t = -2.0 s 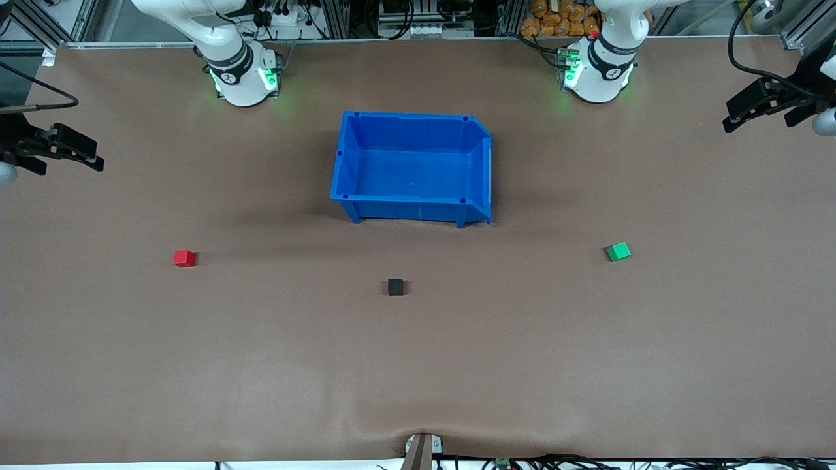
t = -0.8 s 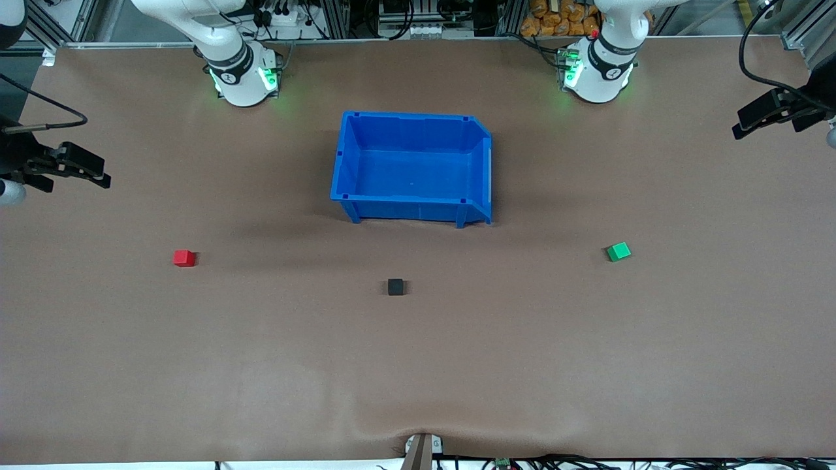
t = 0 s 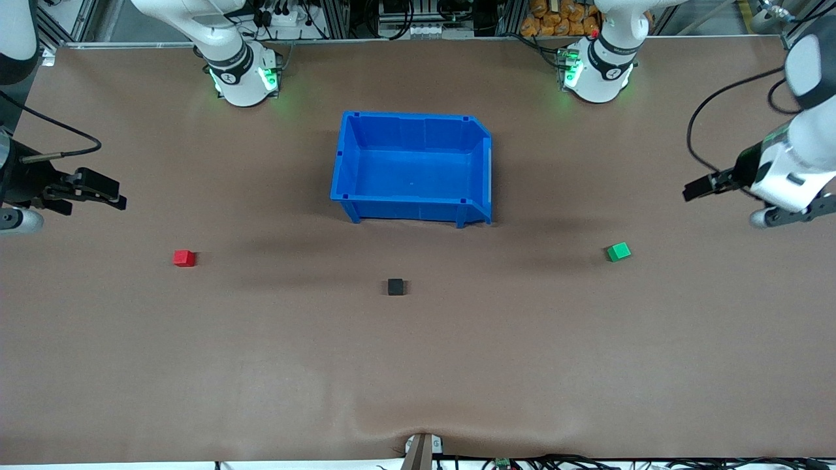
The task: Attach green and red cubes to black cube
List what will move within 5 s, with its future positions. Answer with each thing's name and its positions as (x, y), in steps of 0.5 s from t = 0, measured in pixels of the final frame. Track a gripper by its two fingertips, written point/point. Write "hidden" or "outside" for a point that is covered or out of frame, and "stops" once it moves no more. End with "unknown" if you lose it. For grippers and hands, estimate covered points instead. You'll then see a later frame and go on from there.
green cube: (618, 252) (618, 252) (618, 252) (618, 252) (618, 252) (618, 252) (618, 252) (618, 252) (618, 254) (610, 261) (583, 266)
robot's left gripper: (691, 199)/(735, 188) (649, 235)/(686, 225) (630, 242)/(663, 233) (625, 254)/(655, 242) (620, 262)/(649, 250) (612, 261)/(640, 251) (611, 261)/(634, 253) (616, 260)/(628, 256) (617, 262)/(629, 256) (612, 270)/(623, 262) (586, 272)/(596, 263)
robot's right gripper: (74, 210)/(125, 205) (103, 239)/(150, 233) (146, 263)/(189, 256) (235, 278)/(277, 264) (267, 277)/(307, 262) (186, 267)/(226, 262) (176, 264)/(211, 262) (148, 255)/(182, 253) (166, 253)/(199, 251) stops

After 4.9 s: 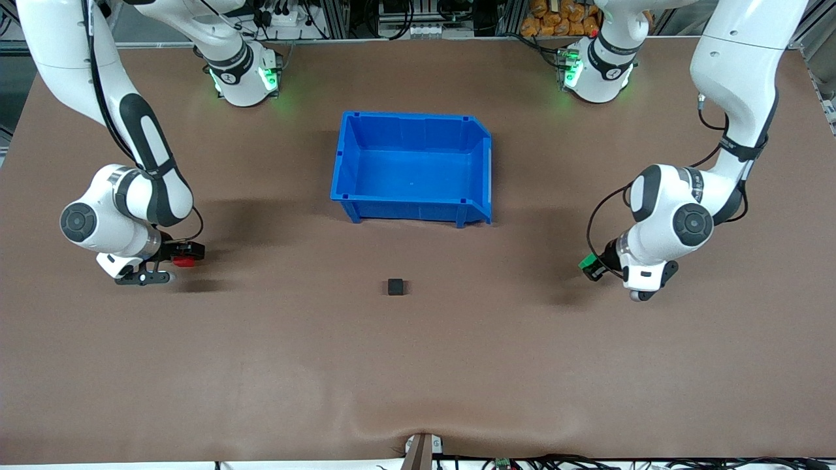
red cube: (184, 259) (183, 268) (182, 278) (229, 297) hidden hidden hidden hidden hidden hidden hidden
green cube: (590, 264) (561, 272) (531, 279) (489, 286) (451, 287) (431, 283) (421, 286) (414, 285) stops
robot's left gripper: (591, 272)/(601, 263) (570, 275)/(579, 264) (537, 287)/(544, 274) (493, 294)/(496, 280) (455, 296)/(457, 281) (436, 289)/(437, 275) (425, 291)/(426, 277) (420, 290)/(421, 276) (416, 290)/(417, 276) (416, 291)/(417, 277) (417, 284)/(418, 270)
robot's right gripper: (169, 255)/(200, 253) (179, 256)/(193, 254) (172, 275)/(186, 269) (217, 303)/(229, 291) (264, 301)/(271, 286) (295, 300)/(299, 285) (312, 303)/(315, 288) (319, 303)/(321, 288) (325, 301)/(327, 286) (337, 296)/(338, 281) (349, 291)/(351, 276)

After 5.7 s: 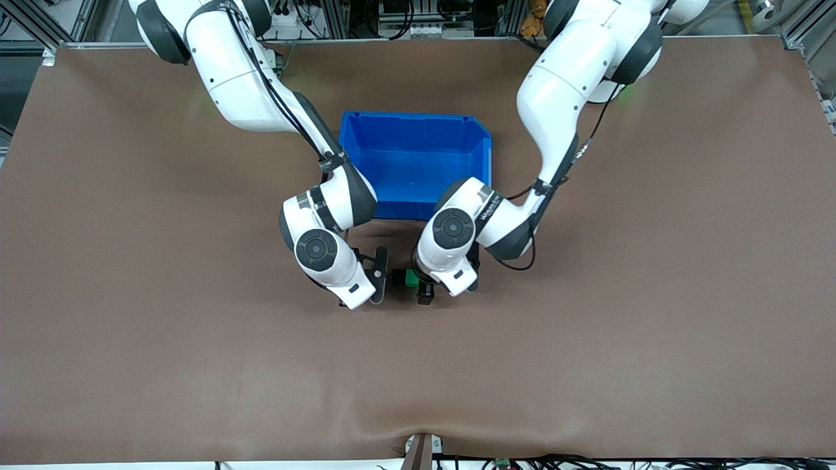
robot's left gripper: (424, 292)/(426, 259) (470, 301)/(474, 264) (542, 303)/(555, 262) (626, 281)/(653, 245) (691, 255)/(724, 224) (722, 226)/(766, 207) (699, 201)/(748, 188) (698, 176)/(748, 166) (710, 172)/(761, 164) (710, 166)/(762, 158) (705, 164)/(756, 157)
robot's right gripper: (356, 289)/(357, 275) (375, 286)/(377, 272) (379, 284)/(381, 270) (386, 282)/(388, 262) (376, 297)/(381, 263) (296, 321)/(312, 284) (133, 322)/(166, 288) (84, 262)/(125, 238) (59, 202)/(106, 191) (54, 166)/(106, 165) (54, 164)/(105, 163)

